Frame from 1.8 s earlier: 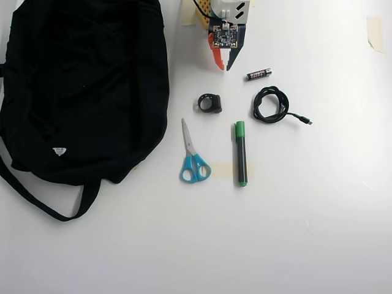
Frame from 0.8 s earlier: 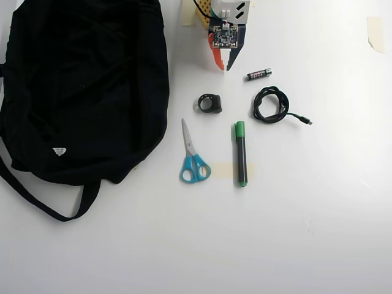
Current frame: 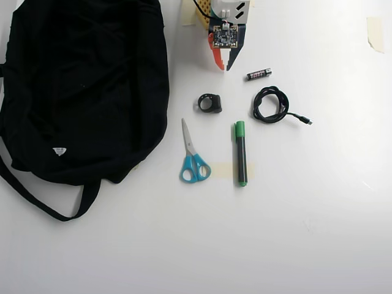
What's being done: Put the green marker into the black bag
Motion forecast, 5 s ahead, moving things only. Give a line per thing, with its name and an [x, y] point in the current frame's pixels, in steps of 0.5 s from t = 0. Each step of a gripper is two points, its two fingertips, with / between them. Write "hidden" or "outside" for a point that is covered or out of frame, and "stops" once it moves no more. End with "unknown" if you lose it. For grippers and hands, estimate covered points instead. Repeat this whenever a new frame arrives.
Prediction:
gripper: [227, 69]/[227, 69] [227, 69]/[227, 69] [228, 76]/[228, 76] [235, 84]/[235, 84] [253, 77]/[253, 77] [265, 93]/[265, 93] [253, 131]/[253, 131] [257, 162]/[257, 162] [241, 168]/[241, 168] [254, 150]/[254, 150] [267, 118]/[267, 118]

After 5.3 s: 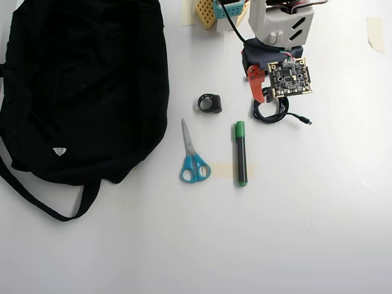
gripper: [267, 106]/[267, 107] [263, 97]/[263, 98] [260, 98]/[260, 98] [258, 104]/[251, 110] [256, 122]/[249, 128] [258, 132]/[249, 139] [263, 131]/[248, 144] [266, 132]/[251, 145] [261, 136]/[245, 150] [256, 141]/[239, 154] [261, 145]/[245, 159]

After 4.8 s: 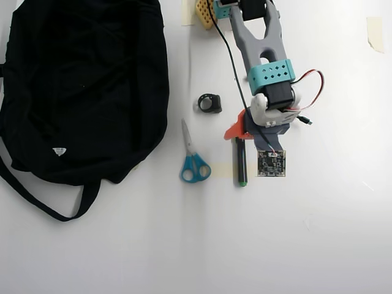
green marker: [241, 154] [241, 154] [241, 154] [241, 154] [241, 154] [244, 153] [246, 153] [251, 152] [257, 149] [264, 146] [269, 138]
gripper: [261, 141]/[245, 155] [263, 151]/[247, 164] [260, 149]/[245, 163] [255, 150]/[239, 163] [255, 150]/[239, 163] [254, 151]/[245, 158] [255, 150]/[251, 153] [255, 150]/[252, 152] [258, 145]/[255, 148] [268, 143]/[265, 146] [275, 141]/[272, 144]

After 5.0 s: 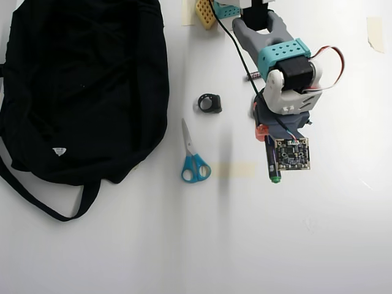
green marker: [269, 138] [266, 114] [246, 94] [243, 80] [223, 74] [169, 67] [102, 41] [78, 40] [83, 61] [88, 78] [88, 78]
gripper: [275, 141]/[272, 144] [271, 116]/[268, 119] [251, 97]/[248, 99] [244, 78]/[241, 80] [236, 78]/[232, 80] [179, 83]/[174, 83] [106, 45]/[103, 42] [76, 41]/[71, 37] [136, 73]/[132, 71] [208, 66]/[208, 66] [219, 73]/[219, 73]

